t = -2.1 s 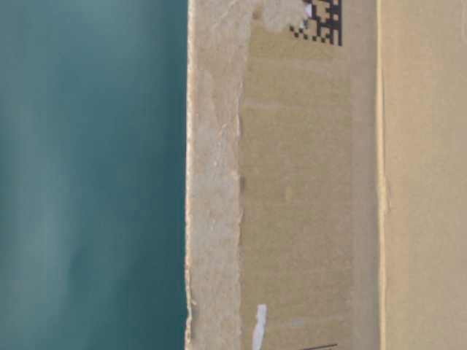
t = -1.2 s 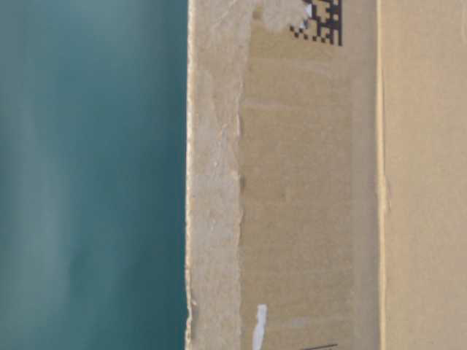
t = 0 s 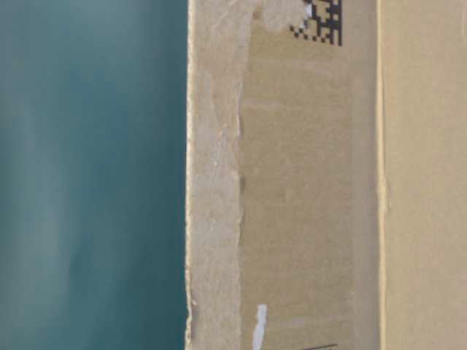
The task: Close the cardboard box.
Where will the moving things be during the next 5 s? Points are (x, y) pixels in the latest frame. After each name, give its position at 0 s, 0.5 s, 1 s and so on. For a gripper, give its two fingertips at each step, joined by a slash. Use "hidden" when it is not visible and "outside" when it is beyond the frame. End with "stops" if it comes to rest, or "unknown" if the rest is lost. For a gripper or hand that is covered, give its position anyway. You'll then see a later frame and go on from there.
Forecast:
left gripper: outside outside (281, 281)/(281, 281) (290, 265)/(290, 265) (294, 230)/(294, 230) (310, 219)/(310, 219) (312, 222)/(312, 222) (312, 223)/(312, 223) (312, 224)/(312, 224) (312, 224)/(312, 224) (293, 208)/(294, 209)
right gripper: outside (208, 77)/(212, 74) (302, 91)/(306, 89) (309, 91)/(313, 89) (310, 91)/(314, 89) (296, 98)/(300, 95) (224, 110)/(230, 106) (129, 76)/(141, 71) outside (201, 18)/(206, 15) (235, 29)/(242, 25)

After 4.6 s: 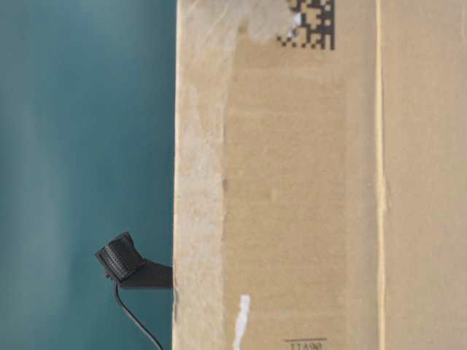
brown cardboard box: (321, 175) (333, 176) (344, 178) (356, 179) (355, 179) (355, 179) (354, 179) (346, 180) (343, 180) (362, 178) (376, 177)
left gripper: (312, 224)/(312, 224) (289, 205)/(291, 205) (267, 185)/(270, 187) (245, 166)/(250, 169) (183, 193)/(188, 197) (232, 209)/(234, 213) (246, 214)/(247, 217) (227, 214)/(228, 218) (218, 221)/(220, 225) (255, 235)/(257, 240) (291, 245)/(294, 249)
right gripper: (201, 18)/(206, 15) (242, 31)/(249, 27) (283, 44)/(292, 40) (325, 57)/(335, 53) (322, 60)/(333, 56) (321, 61)/(332, 57) (320, 62)/(331, 57) (317, 64)/(328, 59) (314, 66)/(325, 62) (310, 70)/(321, 65) (302, 76)/(313, 71)

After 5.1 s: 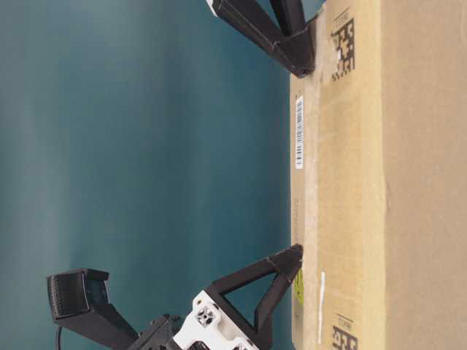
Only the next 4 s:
left gripper: (299, 246)/(302, 251) (282, 250)/(288, 255) (265, 253)/(275, 259) (263, 265)/(275, 272) (285, 292)/(296, 298) (307, 319)/(318, 324) (311, 324)/(322, 329) stops
right gripper: (301, 77)/(312, 72) (304, 81)/(314, 76) (307, 84)/(317, 79) stops

